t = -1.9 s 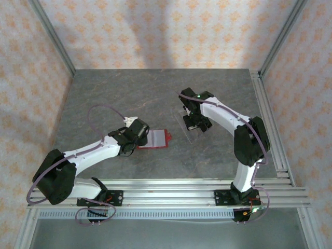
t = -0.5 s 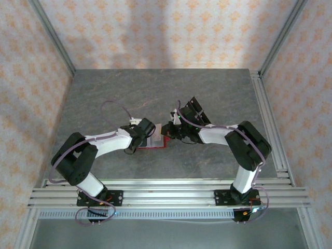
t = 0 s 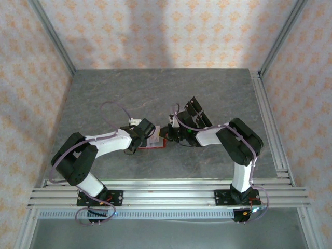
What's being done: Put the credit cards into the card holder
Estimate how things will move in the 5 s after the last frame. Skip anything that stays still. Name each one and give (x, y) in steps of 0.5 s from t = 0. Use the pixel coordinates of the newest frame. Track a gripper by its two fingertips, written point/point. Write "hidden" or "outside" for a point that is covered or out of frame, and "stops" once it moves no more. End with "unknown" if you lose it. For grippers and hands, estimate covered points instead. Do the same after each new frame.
pale pink credit card: (155, 134) (153, 136) (156, 137) (153, 138) (151, 139) (151, 139) (150, 139) stops
robot's left gripper: (129, 139)/(140, 139) (129, 139)/(140, 139) (129, 139)/(140, 139) (129, 139)/(140, 139) (129, 139)/(140, 139) (119, 138)/(130, 136) (119, 141)/(130, 140) stops
robot's right gripper: (158, 134)/(158, 134) (157, 137)/(157, 137) (160, 137)/(160, 137) (159, 139)/(159, 139) (156, 139)/(156, 139) (155, 139)/(155, 139) (155, 139)/(155, 139) (151, 137)/(157, 139) (159, 132)/(160, 133) (158, 139)/(158, 139) (151, 139)/(152, 139)

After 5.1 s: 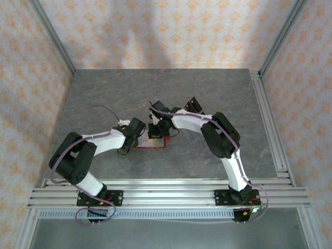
robot's right gripper: (150, 138)/(151, 138) (150, 137)/(150, 137) (154, 137)/(154, 137) (152, 137)/(152, 137) (149, 136)/(149, 136) (156, 137)/(157, 137) (155, 136)/(155, 136) (152, 137)/(153, 137) (151, 140)/(151, 140) (149, 139)/(150, 139) (159, 137)/(160, 137)

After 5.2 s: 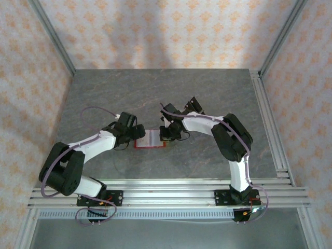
red card holder: (150, 139) (150, 139) (150, 139) (150, 139) (150, 139) (153, 138) (156, 137) (157, 137) stops
robot's left gripper: (126, 135)/(141, 131) (134, 132)/(147, 127) (136, 127)/(148, 122) (138, 128)/(150, 123) (134, 132)/(146, 127) (140, 127)/(151, 122) (149, 129)/(160, 125) (151, 132)/(162, 127) (159, 133)/(170, 129) stops
robot's right gripper: (162, 140)/(163, 140) (162, 140)/(163, 140) (162, 140)/(162, 140) (162, 140)/(163, 140) (162, 140)/(163, 140) (162, 140)/(163, 140) (163, 139)/(163, 139) (171, 137)/(172, 137) (174, 137)/(175, 137) (174, 133)/(174, 133) (171, 139)/(171, 139)

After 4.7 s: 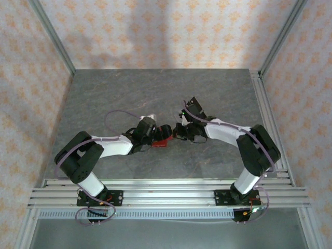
robot's left gripper: (159, 134)/(170, 130) (158, 133)/(169, 129) (157, 133)/(168, 129) (153, 122)/(165, 116) (155, 123)/(166, 119) (146, 122)/(160, 120) (142, 125)/(156, 125) (142, 128)/(155, 130) stops
robot's right gripper: (173, 136)/(174, 136) (167, 142)/(167, 142) (164, 141)/(164, 141) (164, 142)/(164, 142) (164, 142)/(164, 142) (164, 142)/(164, 142) (164, 142)/(164, 142) (164, 142)/(164, 142) (164, 123)/(169, 124) (171, 133)/(176, 134) (170, 134)/(175, 134)

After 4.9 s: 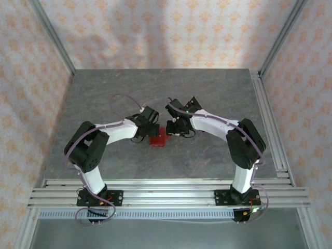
robot's right gripper: (170, 133)/(175, 134) (170, 134)/(174, 134) (168, 133)/(173, 133) (169, 134)/(171, 134) (169, 133)/(171, 133) (170, 133)/(170, 133) (162, 131)/(162, 131) stops

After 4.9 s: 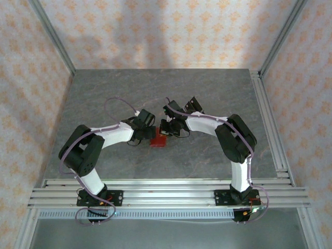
robot's left gripper: (139, 133)/(152, 132) (140, 133)/(152, 132) (140, 133)/(152, 132) (140, 133)/(152, 132) (137, 132)/(150, 132) (127, 108)/(146, 105) (97, 97)/(120, 94) (86, 116)/(106, 111) (93, 122)/(112, 120) (100, 118)/(119, 117) (102, 117)/(120, 116)
robot's right gripper: (161, 133)/(161, 133) (161, 133)/(161, 133) (160, 134)/(160, 134) (161, 136)/(161, 136) (156, 133)/(163, 134) (159, 106)/(175, 111) (215, 77)/(231, 87) (235, 99)/(254, 106) (230, 115)/(248, 121) (227, 112)/(244, 118) (226, 112)/(243, 117)

